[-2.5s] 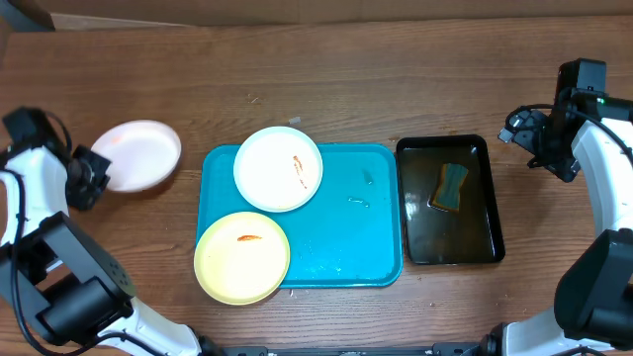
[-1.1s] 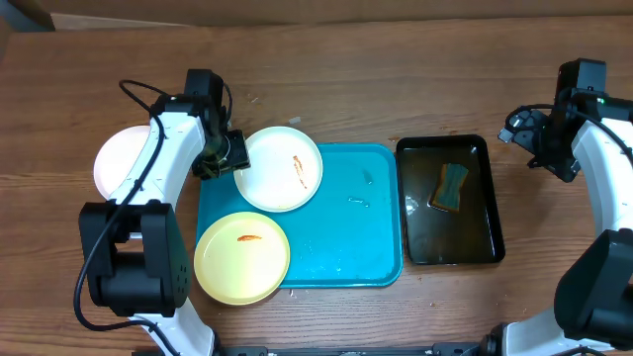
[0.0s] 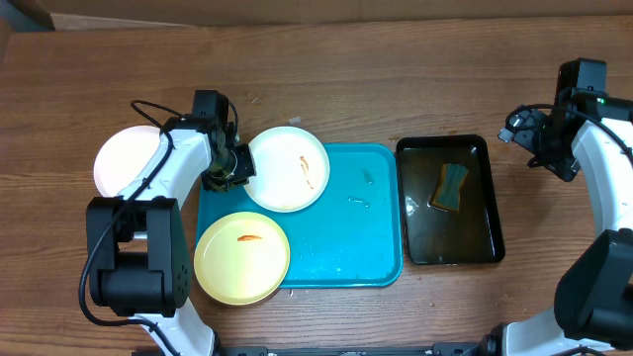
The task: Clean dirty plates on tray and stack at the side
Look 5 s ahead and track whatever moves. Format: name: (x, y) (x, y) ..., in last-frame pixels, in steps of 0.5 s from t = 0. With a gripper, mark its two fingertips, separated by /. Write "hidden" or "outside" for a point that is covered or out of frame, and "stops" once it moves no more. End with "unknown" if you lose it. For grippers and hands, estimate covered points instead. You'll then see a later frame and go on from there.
white plate: (286, 169) (324, 190) (349, 207) (352, 212) (346, 201) (344, 195) stops
green and yellow sponge: (450, 187) (450, 187) (450, 187) (450, 187) (450, 187) (450, 187) (450, 187) hidden hidden (443, 206) (444, 206)
robot's left gripper: (245, 181)/(248, 180) (280, 192)/(281, 192) (305, 204)/(312, 204) (302, 202)/(310, 202) (303, 200)/(303, 200) (300, 197)/(301, 197) (299, 194)/(301, 194) stops
robot's right gripper: (510, 137)/(552, 166) (510, 137)/(552, 166) (510, 137)/(552, 166) (510, 137)/(552, 166) (510, 137)/(552, 166) (489, 140)/(514, 160) (445, 176)/(477, 189) (437, 203)/(462, 211) (428, 210)/(457, 221) (441, 200)/(452, 204) (438, 189)/(458, 196)

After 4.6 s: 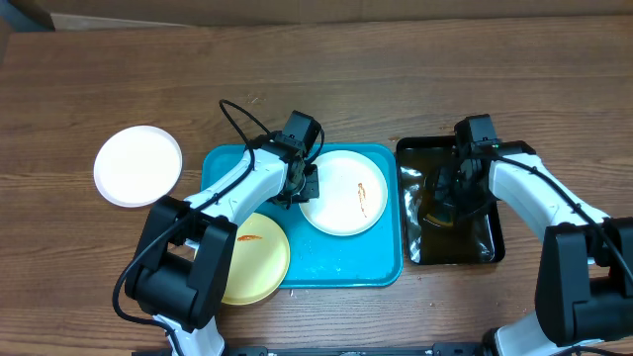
green and yellow sponge: (442, 207) (444, 206) (443, 205) (447, 198) (451, 198) (453, 200) (455, 198) (456, 192) (438, 198) (410, 198) (381, 199)
robot's right gripper: (445, 203)/(448, 204) (440, 189)/(457, 194) (446, 191)/(453, 193) (453, 193)/(454, 193) (455, 186)/(455, 186) (456, 186)/(456, 186) (458, 181)/(458, 181) (459, 175)/(459, 175) (437, 179)/(437, 179) (382, 159)/(382, 159) (372, 180)/(372, 180)

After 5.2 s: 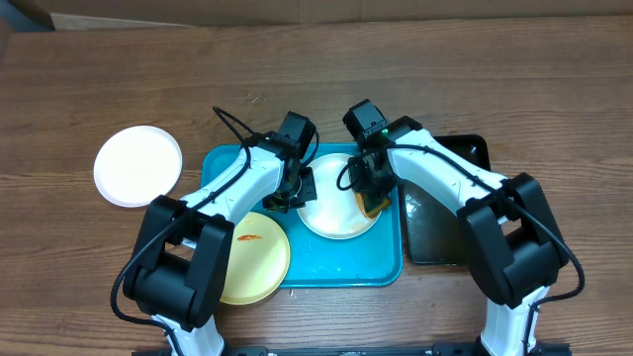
green and yellow sponge: (370, 199) (362, 200) (345, 200) (355, 191) (355, 200) (341, 197) (398, 171) (444, 204) (444, 208) (443, 210) (442, 212)
robot's right gripper: (370, 185)/(370, 185) (354, 189)/(354, 189) (336, 190)/(336, 190) (353, 177)/(353, 177) (355, 189)/(356, 189) (327, 187)/(327, 187) (397, 159)/(397, 159) (445, 189)/(445, 189) (434, 190)/(460, 194) (439, 200)/(450, 202) (438, 207)/(447, 208)

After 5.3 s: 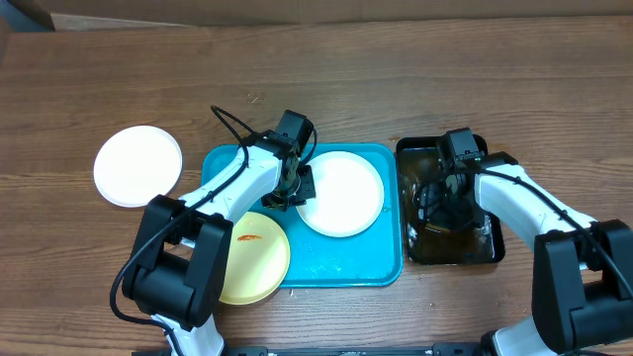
white plate: (339, 195) (339, 195) (339, 195) (339, 195) (342, 193) (337, 194) (323, 165) (365, 147) (401, 139) (413, 118) (431, 104)
robot's left gripper: (295, 200)/(298, 200) (295, 200)/(299, 199) (294, 198)/(302, 197) (294, 197)/(302, 196) (298, 198)/(303, 197) (295, 202)/(295, 202) (276, 165)/(276, 165) (320, 138)/(320, 138) (356, 131)/(356, 132) (364, 105)/(364, 105) (385, 91)/(385, 91)
robot's right gripper: (427, 213)/(461, 219) (429, 209)/(464, 214) (430, 188)/(462, 194) (475, 145)/(517, 161) (514, 151)/(557, 178) (513, 151)/(556, 178) (513, 151)/(556, 178) (513, 151)/(556, 178) (515, 146)/(557, 173) (562, 130)/(595, 167) (596, 141)/(623, 184)

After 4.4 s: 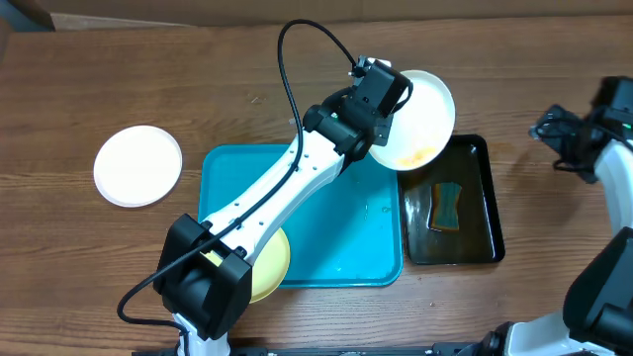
white plate: (410, 121) (425, 107) (455, 94) (474, 100) (455, 151) (351, 105) (253, 132) (154, 160) (138, 165) stops
robot's left gripper: (363, 111)/(363, 111) (379, 92)/(380, 92) (424, 82)/(424, 82) (455, 86)/(455, 86) (417, 126)/(417, 126) (294, 108)/(294, 108) (130, 152)/(130, 152) (93, 180)/(95, 176) (146, 192)/(166, 157) (200, 218)/(225, 195) (183, 290)/(199, 268)
robot's right gripper: (543, 129)/(580, 162) (596, 141)/(623, 184) stops

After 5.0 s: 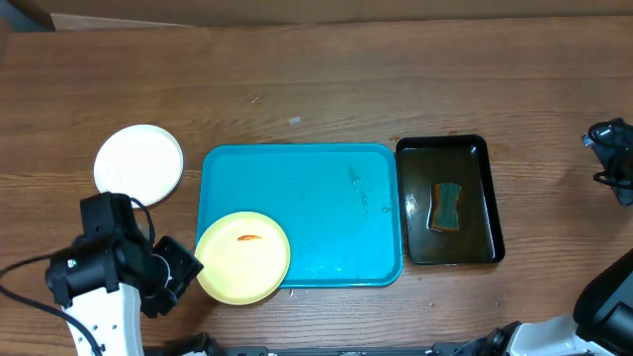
yellow plate: (242, 258) (242, 258) (242, 258) (237, 247) (241, 244) (243, 232) stops
robot's left gripper: (183, 290)/(199, 268) (179, 294)/(193, 274) (188, 300)/(199, 284) (198, 299)/(206, 286) (206, 286)/(209, 283) (218, 285)/(234, 269) (218, 277)/(231, 266) (213, 270)/(226, 259) (220, 268)/(231, 260) (218, 275)/(228, 267) (224, 271)/(224, 271)

